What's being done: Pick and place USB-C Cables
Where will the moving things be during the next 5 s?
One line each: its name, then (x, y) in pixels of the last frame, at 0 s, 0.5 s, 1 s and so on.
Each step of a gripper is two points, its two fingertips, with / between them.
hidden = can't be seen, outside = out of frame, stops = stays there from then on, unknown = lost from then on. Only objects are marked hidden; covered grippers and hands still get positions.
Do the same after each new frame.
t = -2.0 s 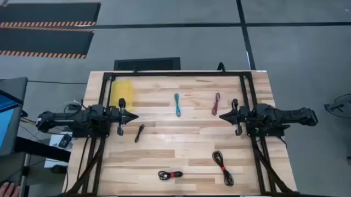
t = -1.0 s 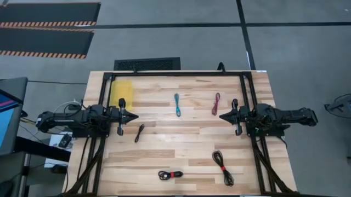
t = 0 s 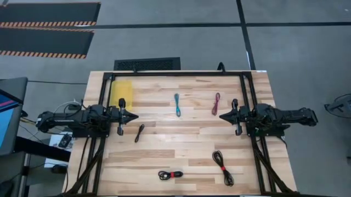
robot's left gripper: (138, 117)/(138, 117) (138, 115)/(138, 115) (136, 108)/(136, 108) (135, 104)/(135, 104) (134, 100)/(134, 100) (135, 100)/(135, 100) (135, 100)/(136, 100) (137, 106)/(138, 106) (139, 111)/(140, 112) (141, 113)/(143, 115) (144, 115)/(145, 118)
robot's right gripper: (219, 117)/(219, 115) (219, 117)/(219, 115) (219, 116)/(219, 115) (221, 112)/(221, 111) (221, 102)/(221, 102) (218, 103)/(219, 102) (218, 105)/(218, 104) (219, 111)/(219, 109) (218, 114)/(218, 109) (218, 112)/(218, 106) (217, 107)/(219, 104)

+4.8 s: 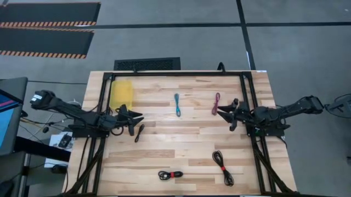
red coiled cable: (216, 104) (216, 104) (216, 104) (216, 104) (215, 103) (207, 105) (188, 99) (166, 100) (145, 108) (138, 114) (140, 115)
robot's left gripper: (143, 115)/(144, 117) (143, 111)/(145, 114) (132, 99)/(134, 102) (128, 97)/(130, 101) (129, 98)/(131, 101) (128, 97)/(130, 100) (130, 99)/(132, 102) (129, 100)/(131, 107) (133, 107)/(133, 114) (136, 110)/(136, 117) (137, 113)/(137, 114)
robot's right gripper: (217, 111)/(218, 106) (218, 105)/(220, 103) (215, 113)/(218, 110) (214, 113)/(220, 110) (212, 112)/(219, 109) (212, 114)/(212, 113) (192, 109)/(192, 108) (172, 103)/(173, 102) (152, 116)/(152, 116) (147, 120)/(147, 120) (148, 121)/(148, 120)

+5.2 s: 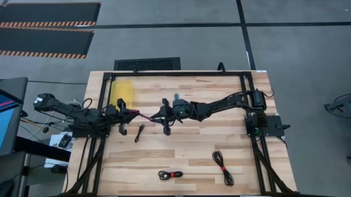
red coiled cable: (141, 115) (131, 99) (121, 97) (122, 92) (119, 97) stops
robot's left gripper: (139, 111)/(139, 111) (130, 92)/(130, 92) (124, 85)/(124, 85) (123, 90)/(123, 90) (120, 93)/(120, 93) (119, 90)/(123, 92) (117, 85)/(122, 88) (129, 75)/(135, 78) (143, 95)/(146, 100) (148, 104)/(151, 111) (149, 103)/(152, 109)
robot's right gripper: (151, 121)/(151, 118) (167, 113)/(168, 105) (174, 115)/(176, 109) (175, 116)/(176, 109) (175, 117)/(177, 110) (175, 117)/(177, 111) (175, 116)/(177, 110) (173, 116)/(175, 109) (187, 106)/(189, 100) (189, 107)/(192, 102) (184, 114)/(188, 109)

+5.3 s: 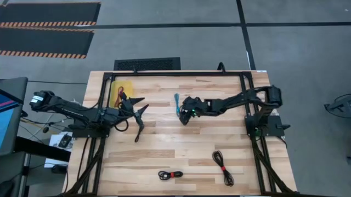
teal coiled cable: (177, 105) (174, 106) (169, 108) (156, 106) (137, 101) (130, 92) (128, 89) (128, 88) (127, 88) (127, 92) (126, 96)
robot's left gripper: (145, 98)/(149, 104) (141, 97)/(145, 102) (139, 96)/(143, 101) (133, 94)/(137, 100) (125, 91)/(130, 96) stops
robot's right gripper: (179, 113)/(183, 109) (174, 113)/(178, 109) (172, 112)/(173, 112) (160, 114)/(161, 113) (141, 108)/(141, 107) (128, 97)/(129, 96) (128, 94)/(129, 94) (128, 91)/(129, 91) (127, 93)/(128, 93) (124, 95)/(127, 93) (125, 98)/(127, 95)

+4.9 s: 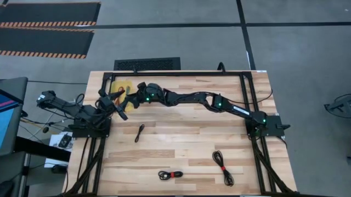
robot's left gripper: (125, 91)/(130, 96) (128, 96)/(132, 101) (129, 101)/(133, 107) (129, 103)/(133, 109) (129, 103)/(132, 108) (129, 102)/(133, 107) (131, 100)/(135, 106) (130, 97)/(134, 102) stops
robot's right gripper: (125, 98)/(127, 96) (124, 95)/(125, 93) (132, 94)/(132, 93) (135, 108)/(135, 108) (158, 105)/(158, 105) (172, 111)/(173, 109) (161, 127)/(161, 121) (143, 127)/(143, 119) (140, 129)/(139, 122) (142, 131)/(142, 126) (140, 127)/(140, 126)

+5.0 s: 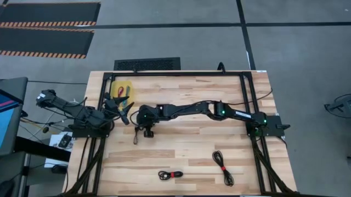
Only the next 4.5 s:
small black coiled cable: (136, 135) (143, 127) (153, 126) (154, 123) (156, 121) (155, 119) (154, 123) (154, 126) (154, 129) (155, 131)
robot's left gripper: (129, 97)/(134, 102) (132, 101)/(135, 106) (141, 109)/(144, 114) (153, 117)/(154, 123) (156, 120)/(157, 127) (156, 115)/(157, 119) (155, 110)/(155, 111) (150, 107)/(152, 113) (150, 111)/(151, 117) (153, 119)/(153, 125)
robot's right gripper: (140, 127)/(140, 126) (147, 120)/(147, 119) (157, 120)/(157, 120) (158, 118)/(158, 118) (158, 117)/(158, 117) (157, 115)/(157, 115) (160, 114)/(160, 113) (158, 129)/(159, 123) (161, 126)/(161, 125) (162, 129)/(162, 128)

